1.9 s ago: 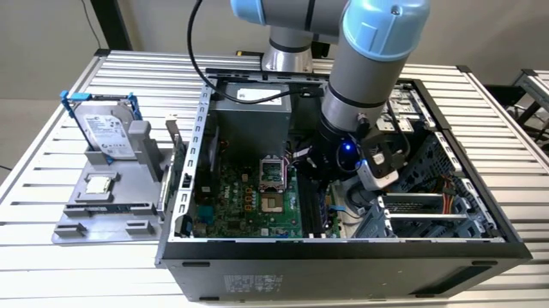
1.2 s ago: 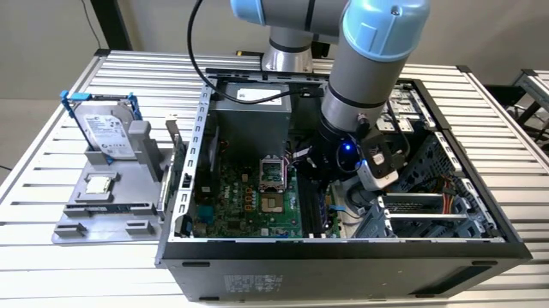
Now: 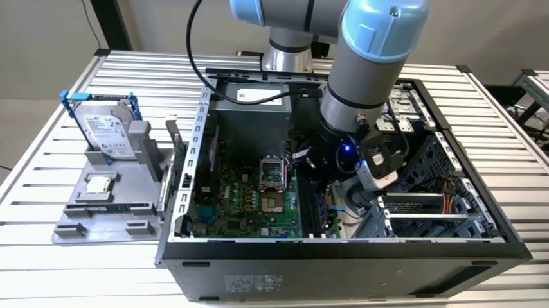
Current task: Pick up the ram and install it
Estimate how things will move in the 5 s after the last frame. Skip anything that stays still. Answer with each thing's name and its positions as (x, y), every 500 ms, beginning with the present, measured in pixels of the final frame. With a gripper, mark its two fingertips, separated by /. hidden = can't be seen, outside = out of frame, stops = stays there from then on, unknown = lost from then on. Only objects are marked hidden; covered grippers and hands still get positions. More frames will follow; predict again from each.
gripper: (319, 189)/(319, 189) (318, 190)/(318, 190) (318, 190)/(318, 190) (318, 190)/(318, 190) (318, 191)/(318, 191) (318, 191)/(318, 191) (318, 191)/(318, 191) (318, 192)/(318, 192) (317, 193)/(317, 193) (317, 193)/(317, 193) (341, 190)/(296, 189)

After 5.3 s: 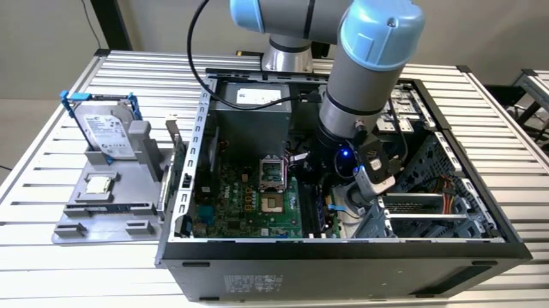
gripper: (341, 190)/(296, 188) (344, 184)/(297, 183) (347, 177)/(299, 175) (348, 175)/(300, 173) (322, 178)/(322, 178) stops

